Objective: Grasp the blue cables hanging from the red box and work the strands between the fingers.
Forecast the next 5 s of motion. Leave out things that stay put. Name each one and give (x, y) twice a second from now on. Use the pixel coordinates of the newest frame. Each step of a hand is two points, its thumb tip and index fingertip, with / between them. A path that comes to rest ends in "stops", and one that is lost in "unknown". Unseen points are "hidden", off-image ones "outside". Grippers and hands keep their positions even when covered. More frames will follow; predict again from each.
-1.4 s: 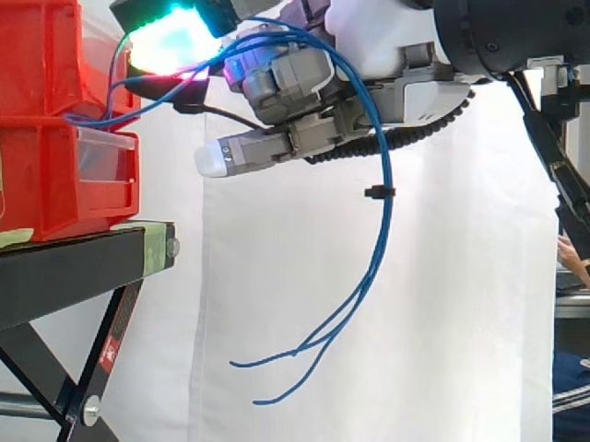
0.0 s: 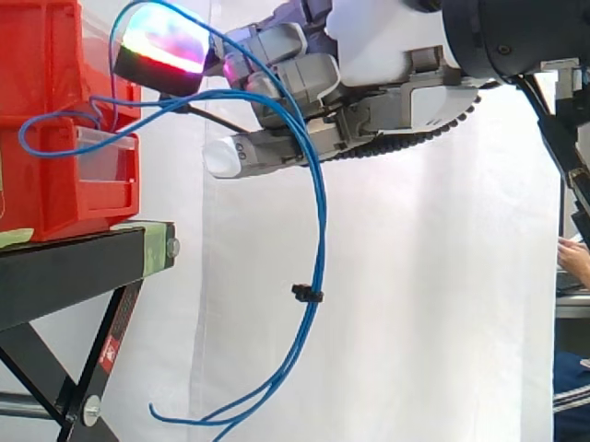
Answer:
blue cable bundle: (238, 206) (236, 210) (234, 214) (233, 219) stops
left hand (robot hand with glowing fingertips): (163, 0)/(167, 22) (165, 4)/(169, 28) (167, 8)/(170, 33) (165, 14)/(171, 39) stops

